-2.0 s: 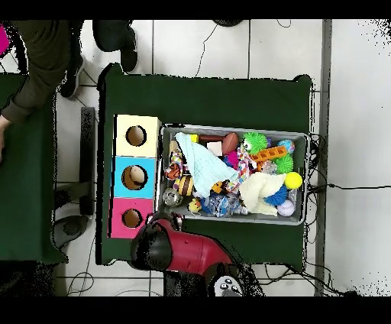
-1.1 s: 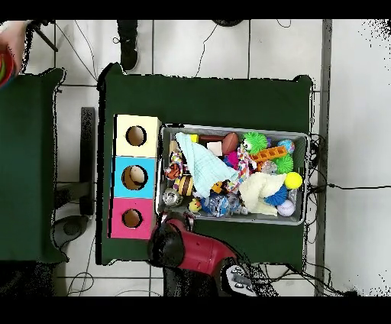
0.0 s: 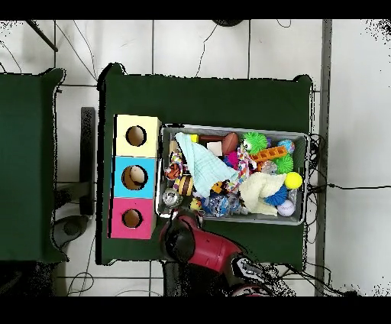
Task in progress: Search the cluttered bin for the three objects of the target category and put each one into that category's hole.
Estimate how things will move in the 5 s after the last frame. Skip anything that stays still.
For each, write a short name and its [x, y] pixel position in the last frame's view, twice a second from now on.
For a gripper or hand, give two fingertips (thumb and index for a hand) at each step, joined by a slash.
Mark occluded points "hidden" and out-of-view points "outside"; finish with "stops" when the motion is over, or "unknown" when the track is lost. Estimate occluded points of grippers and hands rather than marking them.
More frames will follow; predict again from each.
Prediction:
gripper: [184, 210]/[195, 211] [185, 209]/[195, 211] [184, 210]/[195, 212] [183, 211]/[195, 213] [186, 205]/[198, 208] [193, 194]/[205, 197] [197, 184]/[209, 187] [197, 188]/[209, 190] [197, 189]/[208, 192] [199, 182]/[209, 185] [197, 187]/[208, 189]

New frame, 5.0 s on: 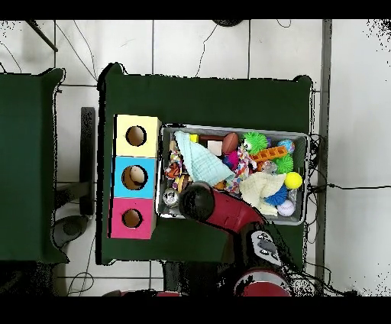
small yellow toy animal: hidden hidden hidden hidden hidden hidden [197, 203] [195, 198] [184, 193] [158, 198] [145, 203]
gripper: [197, 188]/[208, 190] [193, 200]/[204, 202] [191, 207]/[202, 209] [190, 208]/[201, 210] [192, 205]/[203, 208] [197, 205]/[199, 206] [196, 206]/[198, 206] [194, 201]/[197, 202] [181, 195]/[184, 196] [153, 203]/[156, 203] [139, 205]/[142, 206]

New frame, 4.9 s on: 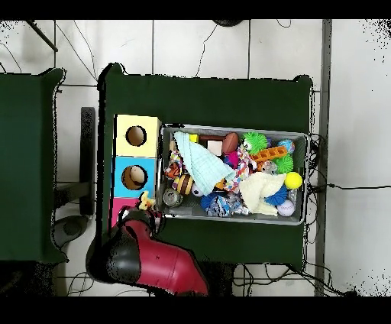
small yellow toy animal: [146, 201] [142, 207] [142, 215] [134, 218] [128, 219] hidden hidden hidden hidden hidden hidden
gripper: [143, 204]/[146, 205] [140, 210]/[143, 210] [140, 219]/[143, 219] [133, 221]/[136, 222] [127, 223]/[130, 224] [122, 222]/[134, 225] [121, 223]/[134, 226] [125, 221]/[138, 224] [145, 207]/[158, 212] [166, 194]/[177, 199] [169, 192]/[179, 197]

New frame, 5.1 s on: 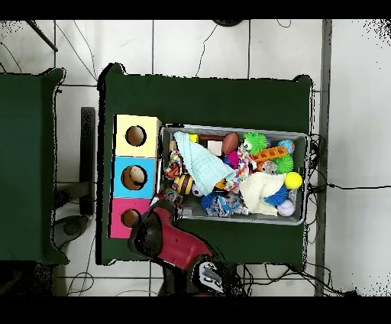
gripper: [167, 193]/[177, 198] [170, 194]/[179, 200] [170, 192]/[179, 198] [170, 188]/[179, 196] [170, 186]/[178, 193] [171, 183]/[179, 191] [170, 179]/[177, 187] [159, 173]/[167, 181] [159, 170]/[168, 178] [160, 169]/[168, 177] [161, 167]/[170, 175]

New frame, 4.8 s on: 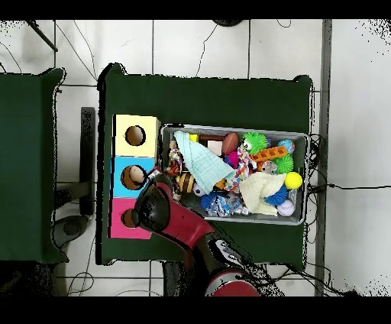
orange toy tiger: [175, 168] [175, 167] [176, 166] [176, 166] [177, 166] [177, 166] [177, 165] [175, 164] [172, 162] [170, 161] [168, 161]
colourful polka-dot cloth: [177, 163] [177, 163] [177, 163] [177, 161] [177, 160] [177, 160] [176, 158] [176, 156] [175, 155] [180, 153] [183, 152]
pink plastic bowl: hidden hidden hidden hidden hidden hidden hidden hidden hidden [5, 193] [9, 228]
human hand: outside outside outside outside outside outside outside outside outside [4, 174]/[19, 179] [7, 204]/[23, 204]
gripper: [161, 168]/[169, 176] [162, 167]/[170, 175] [165, 165]/[173, 173] [168, 165]/[177, 173] [171, 167]/[179, 175] [174, 168]/[182, 176] [177, 169]/[177, 169] [177, 168]/[177, 168] [172, 167]/[172, 167] [174, 163]/[174, 163] [172, 165]/[172, 165]

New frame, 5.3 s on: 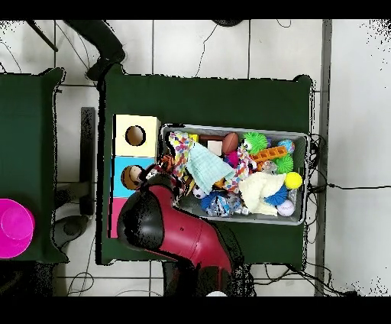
orange toy tiger: [166, 163] [196, 164] [222, 167] [221, 166] [213, 161] stops
colourful polka-dot cloth: [180, 153] [212, 155] [237, 160] [236, 164] [232, 167] stops
light blue cloth: [205, 164] [201, 161] [198, 159] [197, 158] [195, 158] stops
human hand: outside outside outside outside [0, 164]/[4, 160] outside [6, 142]/[15, 139] outside outside outside outside
gripper: [170, 166]/[170, 166] [203, 168]/[203, 168] [229, 172]/[229, 172] [218, 173]/[228, 181] [210, 176]/[220, 184] [203, 178]/[213, 186] [191, 174]/[202, 181] [187, 170]/[198, 177] [188, 162]/[198, 169] [189, 158]/[199, 165] [193, 158]/[203, 165]

